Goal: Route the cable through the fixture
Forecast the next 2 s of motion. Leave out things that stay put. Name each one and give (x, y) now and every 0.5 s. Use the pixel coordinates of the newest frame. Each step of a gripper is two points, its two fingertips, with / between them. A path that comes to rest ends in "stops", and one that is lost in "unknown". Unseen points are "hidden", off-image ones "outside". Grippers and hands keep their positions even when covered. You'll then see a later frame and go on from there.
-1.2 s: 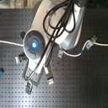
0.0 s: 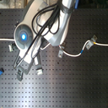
white cable with colored bands: (54, 45) (54, 45) (54, 44) (53, 43) (53, 43)
robot's right gripper: (38, 44)/(39, 43) (38, 39)/(39, 38) (37, 37)/(37, 36) (33, 35)/(33, 34) (33, 35)/(33, 33)

